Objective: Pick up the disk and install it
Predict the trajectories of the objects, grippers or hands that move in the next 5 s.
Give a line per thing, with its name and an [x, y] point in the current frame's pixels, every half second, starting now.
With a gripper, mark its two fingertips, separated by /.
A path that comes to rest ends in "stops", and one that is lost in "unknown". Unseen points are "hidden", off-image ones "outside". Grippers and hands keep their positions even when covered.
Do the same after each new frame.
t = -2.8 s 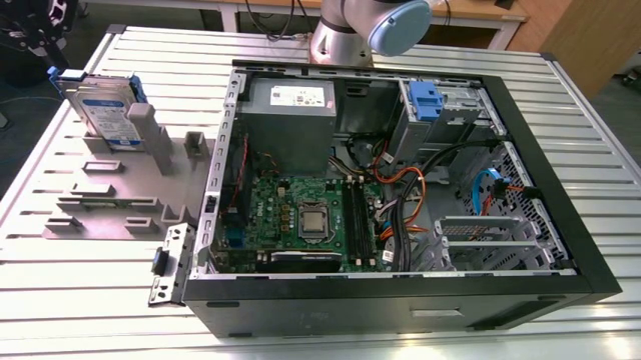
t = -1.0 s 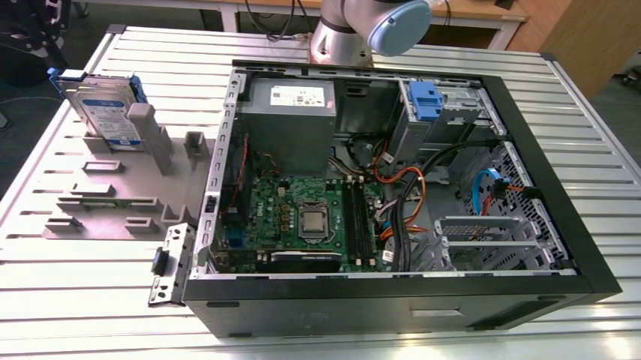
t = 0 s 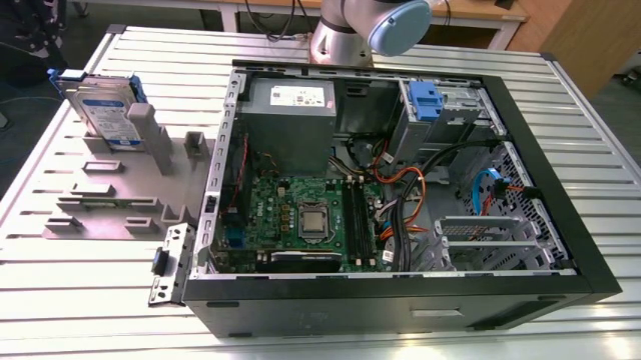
gripper: [61, 68]/[61, 68] [61, 68]/[60, 68] [65, 65]/[56, 74] [69, 63]/[55, 80] [73, 65]/[57, 85] [73, 67]/[59, 87] [76, 66]/[61, 88] [77, 70]/[62, 93] [79, 75]/[65, 97] [83, 78]/[68, 100] [84, 83]/[72, 101]

